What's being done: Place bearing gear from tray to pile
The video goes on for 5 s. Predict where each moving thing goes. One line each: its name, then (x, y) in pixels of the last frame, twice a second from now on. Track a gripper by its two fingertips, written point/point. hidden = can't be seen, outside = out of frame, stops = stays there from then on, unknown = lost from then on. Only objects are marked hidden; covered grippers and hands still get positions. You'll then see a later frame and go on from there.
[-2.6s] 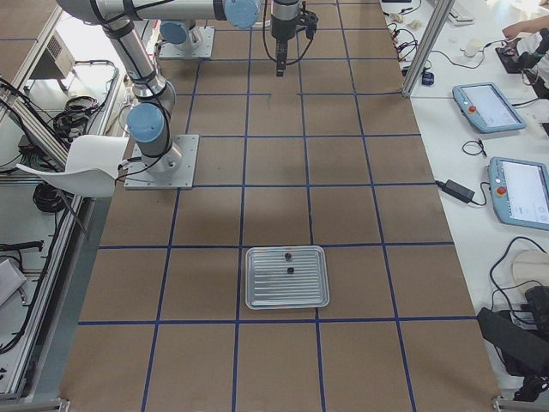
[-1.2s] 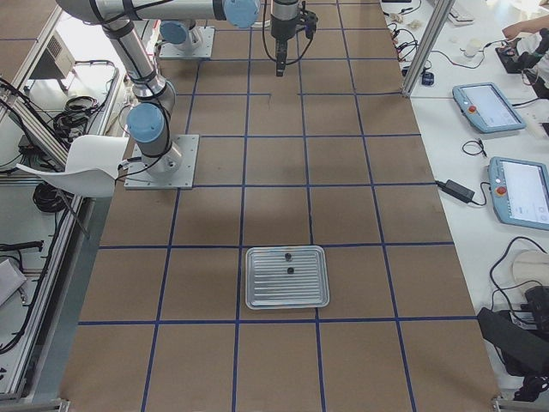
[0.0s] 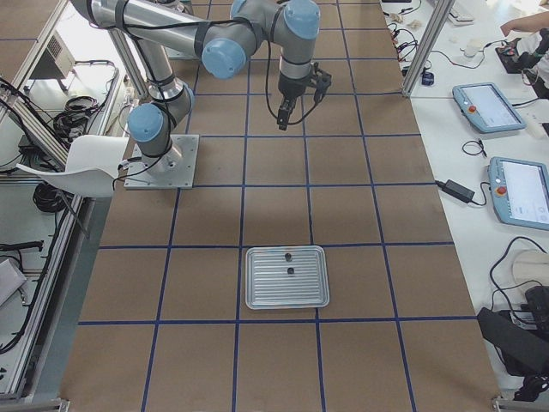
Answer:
small black bearing gear: (291, 270) (291, 270) (291, 270) hidden hidden hidden hidden hidden hidden (294, 238) (300, 179)
robot's right gripper: (291, 108)/(283, 128) (291, 174)/(280, 197) (294, 226)/(282, 248) (296, 248)/(282, 269) (300, 256)/(284, 275) (304, 264)/(288, 283) (301, 263)/(287, 281) (293, 266)/(286, 274) (291, 265)/(287, 270) (304, 231)/(301, 237) (321, 161)/(320, 166)

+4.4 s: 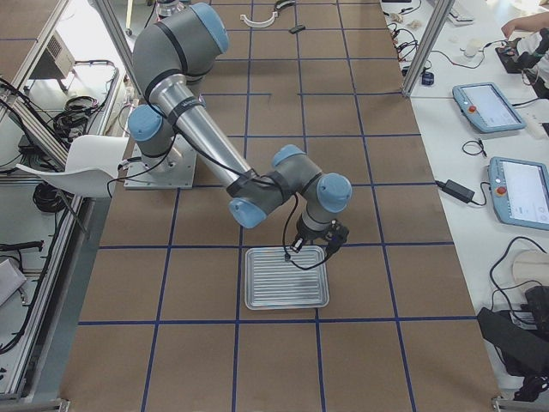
small black bearing gear: (293, 250) (299, 191) (304, 133) (298, 95) (286, 86) (279, 90) (280, 90) (280, 90) hidden hidden hidden
robot's left gripper: outside outside outside outside outside (287, 13)/(288, 24) (281, 37)/(283, 49) (280, 61)/(282, 72) (280, 79)/(283, 91) (278, 86)/(281, 98) (279, 92)/(280, 97)
robot's right gripper: (299, 244)/(295, 249) (320, 175)/(319, 181) (312, 118)/(311, 122) (297, 88)/(296, 92) (283, 84)/(282, 87) (278, 88)/(277, 91) (287, 84)/(285, 97) (312, 97)/(312, 114) (327, 140)/(322, 159) (317, 188)/(309, 210) (295, 229)/(287, 253)

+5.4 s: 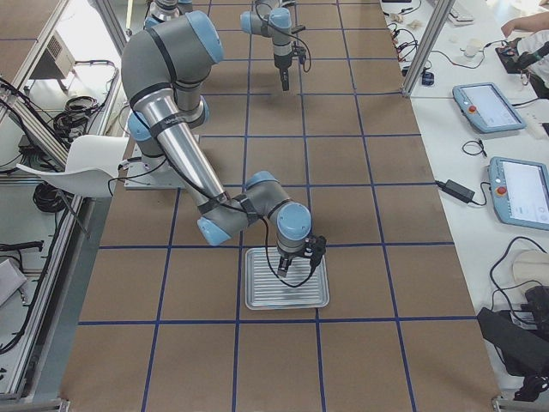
small black bearing gear: (285, 89) (293, 64) (302, 38) (296, 28) (287, 21) hidden hidden hidden hidden hidden hidden
small black bearing gear: hidden hidden hidden hidden hidden hidden hidden (302, 213) (296, 164) (290, 115) (286, 85)
robot's left gripper: (285, 89)/(285, 93) (299, 63)/(300, 66) (301, 37)/(302, 40) (294, 24)/(294, 27) (285, 23)/(284, 26) (286, 16)/(285, 24) outside/(287, 7) outside stops
robot's right gripper: (292, 246)/(284, 271) (291, 253)/(284, 274) (291, 252)/(284, 272) (290, 252)/(283, 271) (286, 255)/(283, 263) (284, 254)/(282, 261) (294, 239)/(292, 246) (320, 177)/(318, 183) (314, 111)/(313, 116) (293, 82)/(291, 86) (285, 84)/(283, 88)

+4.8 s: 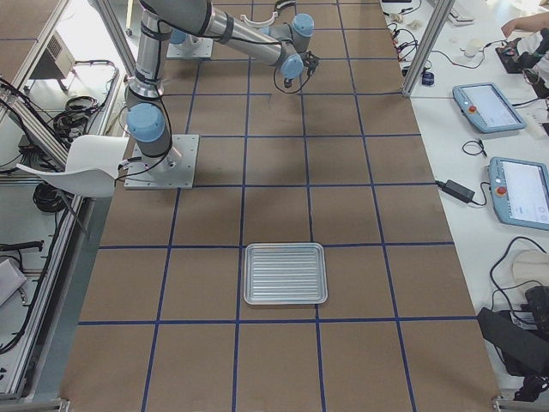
robot's left gripper: outside outside outside (289, 18)/(289, 28) (290, 62)/(291, 73) (287, 80)/(287, 92) (285, 83)/(285, 92) (286, 85)/(286, 88) (295, 71)/(295, 74) (305, 39)/(306, 42) (300, 20)/(300, 22)
robot's right gripper: (287, 84)/(286, 88) (283, 83)/(282, 87) (299, 78)/(294, 92) (310, 82)/(305, 100) (300, 77)/(297, 94) (293, 70)/(290, 87) (285, 63)/(284, 80) (284, 59)/(282, 76) stops

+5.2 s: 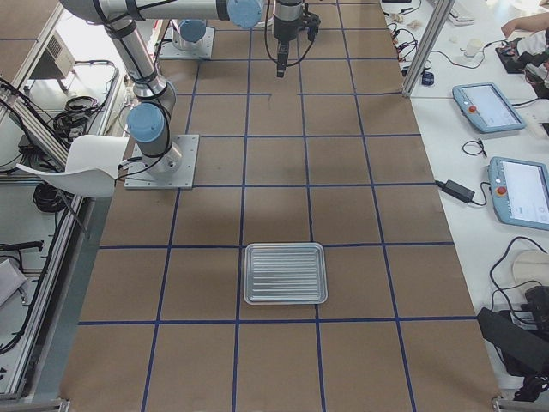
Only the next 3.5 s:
robot's left gripper: (296, 16)/(296, 18) (290, 16)/(289, 18) (288, 16)/(287, 20) (290, 2)/(289, 10) outside outside outside outside

